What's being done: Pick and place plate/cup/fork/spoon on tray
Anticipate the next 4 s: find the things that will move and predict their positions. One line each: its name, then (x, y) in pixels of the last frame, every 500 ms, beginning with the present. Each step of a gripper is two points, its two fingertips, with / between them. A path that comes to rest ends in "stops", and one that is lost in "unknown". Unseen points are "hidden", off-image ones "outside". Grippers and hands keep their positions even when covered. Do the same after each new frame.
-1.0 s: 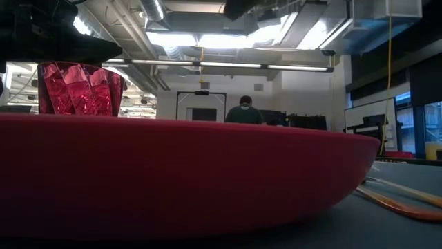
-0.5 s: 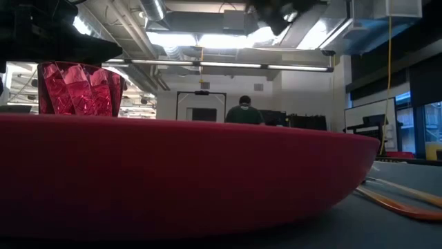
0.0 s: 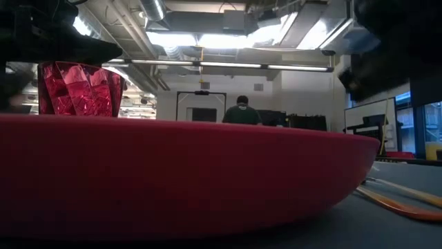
right gripper: (340, 77)/(354, 97) (347, 88)/(351, 98) (347, 67)/(350, 74) (347, 45)/(349, 51) (347, 39)/(348, 42) (351, 55)/(352, 59) stops

